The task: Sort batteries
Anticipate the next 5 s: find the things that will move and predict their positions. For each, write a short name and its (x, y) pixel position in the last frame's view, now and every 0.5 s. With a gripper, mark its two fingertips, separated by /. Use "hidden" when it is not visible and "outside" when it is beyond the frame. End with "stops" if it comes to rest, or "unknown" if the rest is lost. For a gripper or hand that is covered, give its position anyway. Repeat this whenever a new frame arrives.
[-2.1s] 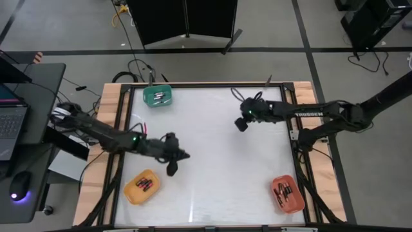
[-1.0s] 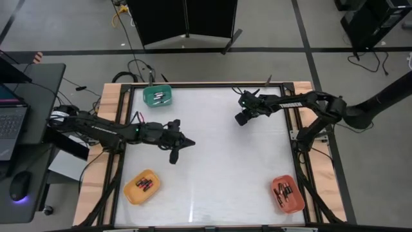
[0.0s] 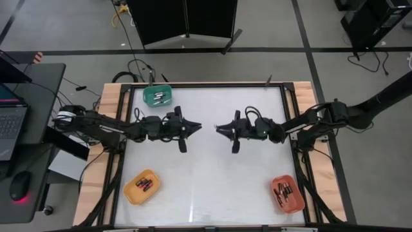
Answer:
black and silver battery: (217, 127) (217, 130) (217, 132) (217, 135) (217, 136) (218, 137) (218, 136) (219, 134) (210, 124) hidden hidden
robot's left gripper: (201, 124)/(201, 127) (214, 127)/(214, 134) (217, 130)/(217, 136) (217, 132)/(217, 137) (219, 135)/(218, 140) (222, 135)/(221, 141) (221, 136)/(221, 139) (221, 134)/(221, 137) (213, 122)/(212, 125) (174, 100)/(175, 102) (155, 93)/(157, 94)
robot's right gripper: (216, 129)/(217, 127) (215, 135)/(215, 132) stops

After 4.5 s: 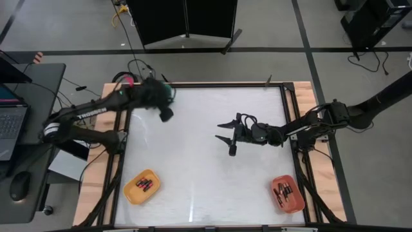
robot's left gripper: (174, 100)/(175, 102) (155, 93)/(157, 94) (155, 93)/(157, 93) (155, 93)/(158, 94) (157, 89)/(160, 90) (173, 86)/(175, 87) (191, 105)/(191, 105) (184, 117)/(184, 117) (174, 121)/(174, 121) (168, 123)/(168, 123) (162, 123)/(162, 123)
robot's right gripper: (215, 136)/(217, 126) (215, 136)/(217, 126) (216, 136)/(218, 127) (216, 136)/(218, 127) (216, 136)/(218, 127) (216, 133)/(217, 131) (219, 132)/(219, 131) (228, 127)/(228, 127) (240, 128)/(240, 128) (245, 125)/(245, 125) (247, 125)/(247, 125)

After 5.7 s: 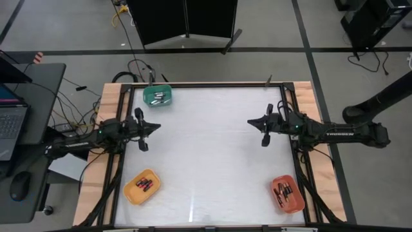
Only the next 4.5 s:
robot's right gripper: (247, 122)/(247, 122) (255, 119)/(255, 119) (260, 123)/(260, 123) (259, 114)/(259, 114) stops

